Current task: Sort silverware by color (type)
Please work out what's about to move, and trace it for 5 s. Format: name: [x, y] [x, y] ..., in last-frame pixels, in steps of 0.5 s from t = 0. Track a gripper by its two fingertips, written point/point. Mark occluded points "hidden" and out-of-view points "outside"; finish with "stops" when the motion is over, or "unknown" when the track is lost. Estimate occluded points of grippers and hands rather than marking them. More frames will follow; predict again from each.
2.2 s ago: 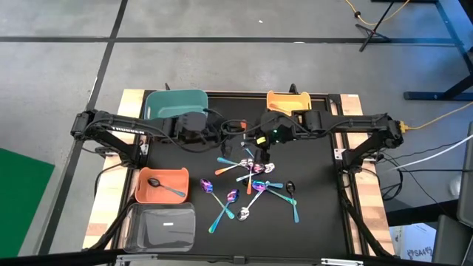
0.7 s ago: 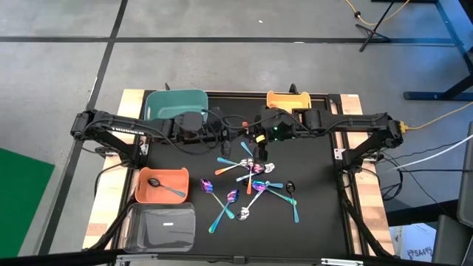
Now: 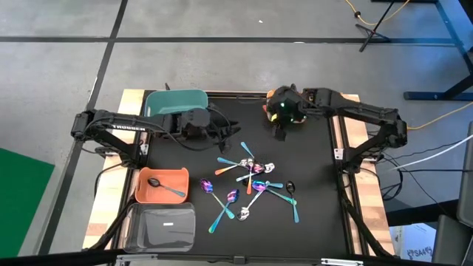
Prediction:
orange-handled silver spoon: [281, 110] [297, 96] [301, 91] [291, 99] [289, 105] [288, 106] [288, 107] [288, 108] [287, 109] [287, 109] hidden
robot's right gripper: [271, 118]/[271, 118] [293, 94]/[293, 94] [294, 95]/[294, 95] [285, 100]/[285, 100] [285, 106]/[285, 106] [284, 105]/[284, 105] [284, 105]/[285, 104] [283, 104]/[284, 102] [287, 104]/[287, 102] [288, 96]/[289, 94] [278, 105]/[279, 102]

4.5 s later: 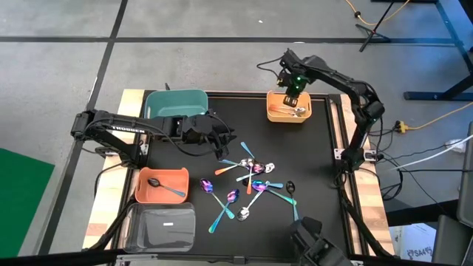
robot's left gripper: [235, 131]/[237, 137] [235, 131]/[237, 137] [233, 139]/[234, 144] [230, 146]/[232, 152] [229, 150]/[230, 156] [221, 157]/[221, 163] [202, 155]/[202, 161] stops
robot's right gripper: [288, 96]/[289, 94] [277, 106]/[277, 103] [265, 131]/[265, 128] [254, 148]/[253, 144] [246, 156]/[245, 153] [236, 162]/[235, 158] [229, 169]/[229, 166] stops

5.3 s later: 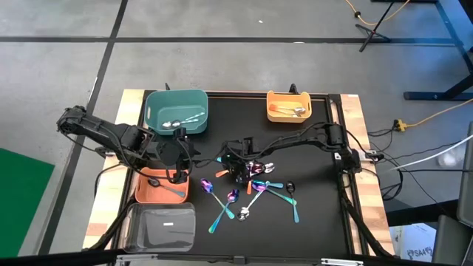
orange-handled silver spoon: [233, 168] [233, 169] [233, 169] [234, 170] [234, 170] [233, 169] [232, 169] [231, 166] [232, 163] [243, 147] [261, 121]
robot's right gripper: [230, 170]/[229, 167] [230, 174]/[229, 171] [230, 172]/[229, 169] [234, 172]/[233, 169] [234, 171]/[233, 168] [234, 170]/[234, 169] [234, 170]/[234, 170] [231, 167]/[231, 167] [234, 164]/[234, 164] [243, 150]/[243, 150] [262, 124]/[262, 124]

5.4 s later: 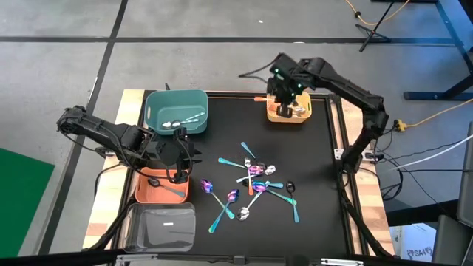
orange-handled silver spoon: [275, 101] [280, 103] [285, 105] [288, 107] stops
robot's right gripper: [275, 102]/[275, 102] [281, 97]/[281, 97] [283, 105]/[283, 105] [285, 109]/[285, 109] stops

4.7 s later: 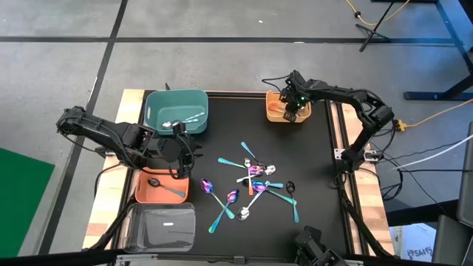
robot's right gripper: [285, 110]/[287, 107] [286, 107]/[287, 104] [288, 98]/[289, 95] [277, 107]/[278, 102] [265, 127]/[265, 123] [255, 134]/[255, 129] [253, 137]/[252, 132] stops

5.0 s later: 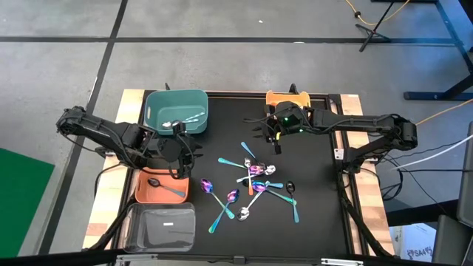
robot's left gripper: [202, 148]/[203, 155] [207, 149]/[208, 155] [220, 156]/[221, 162] [232, 162]/[233, 169] [237, 171]/[239, 177] [234, 186]/[237, 191] [231, 195]/[233, 200] [229, 198]/[231, 203] [227, 200]/[230, 205] stops

